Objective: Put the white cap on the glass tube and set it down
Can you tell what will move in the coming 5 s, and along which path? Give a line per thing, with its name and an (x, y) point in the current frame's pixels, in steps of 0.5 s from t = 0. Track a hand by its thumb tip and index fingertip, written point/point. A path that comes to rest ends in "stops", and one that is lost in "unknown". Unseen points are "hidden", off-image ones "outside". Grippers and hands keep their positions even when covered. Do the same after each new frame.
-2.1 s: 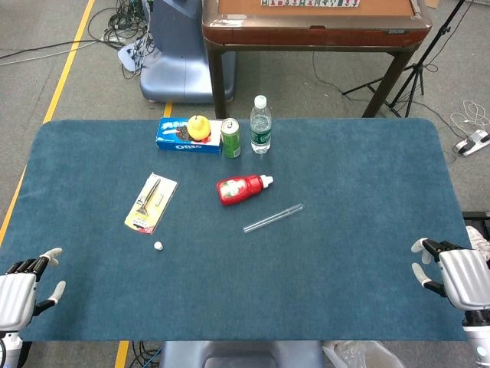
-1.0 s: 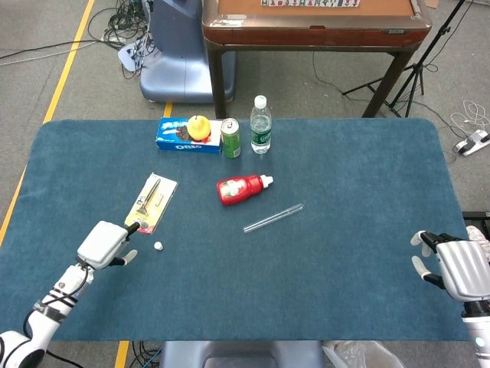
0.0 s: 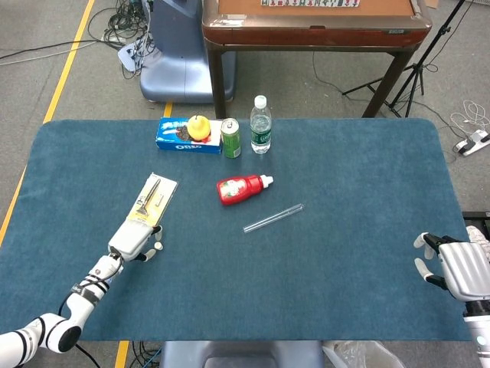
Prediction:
small white cap: (158, 246) (158, 246) (158, 246) (158, 246) (151, 245) (131, 245) (120, 249) (118, 252) stops
left robot hand: (155, 251)/(158, 238) (156, 250)/(160, 240) (157, 251)/(159, 241) (157, 251)/(159, 241) (149, 249)/(151, 240) (130, 251)/(131, 240) (119, 255)/(120, 244) (117, 258)/(118, 247) stops
right robot hand: (416, 260)/(416, 245) (419, 261)/(418, 246) (421, 261)/(420, 247) (421, 262)/(419, 247) (401, 255)/(397, 241) (342, 241)/(335, 229) (298, 233)/(291, 221) (276, 227)/(269, 215) (273, 225)/(266, 215) stops

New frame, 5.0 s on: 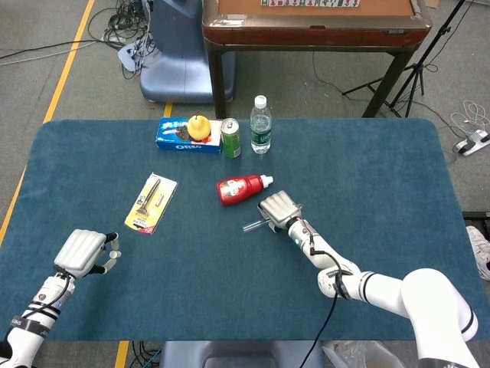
small white cap: (115, 255) (127, 237) (158, 213) (189, 211) (205, 213) (210, 215) (213, 217) (214, 220) (215, 221) (216, 232) (221, 241)
clear glass tube: (273, 218) (269, 214) (264, 210) (260, 208) (251, 211) (249, 210) (248, 210) (247, 209) (247, 209) (247, 217) (249, 227)
left robot hand: (115, 260)/(115, 249) (126, 243)/(127, 232) (156, 219)/(157, 206) (187, 217)/(188, 204) (203, 220)/(205, 207) (208, 221)/(211, 208) (210, 224)/(214, 211) (213, 226)/(216, 213) (206, 224)/(222, 193) (176, 224)/(192, 177) (148, 229)/(160, 182)
right robot hand: (270, 223)/(265, 217) (265, 221)/(260, 213) (256, 218)/(251, 208) (246, 215)/(241, 205) (236, 219)/(232, 207) (234, 219)/(229, 208) (232, 219)/(228, 209) (229, 220)/(225, 210) (234, 219)/(229, 209) (244, 223)/(240, 214) (249, 232)/(245, 224)

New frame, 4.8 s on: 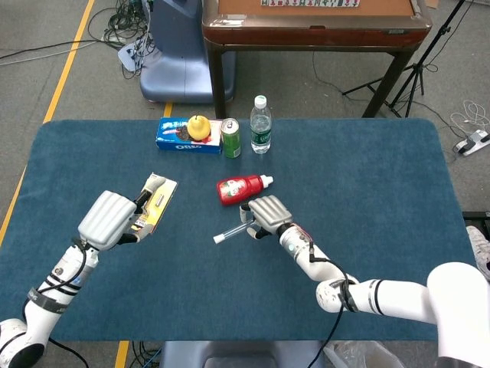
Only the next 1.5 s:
clear glass tube: (248, 225) (250, 232) stops
left robot hand: (152, 226)/(164, 179) (142, 234)/(155, 187) (134, 234)/(146, 189) (115, 229)/(122, 192)
right robot hand: (248, 229)/(244, 221) (250, 236)/(246, 228) (257, 237)/(252, 222) (288, 215)/(284, 200)

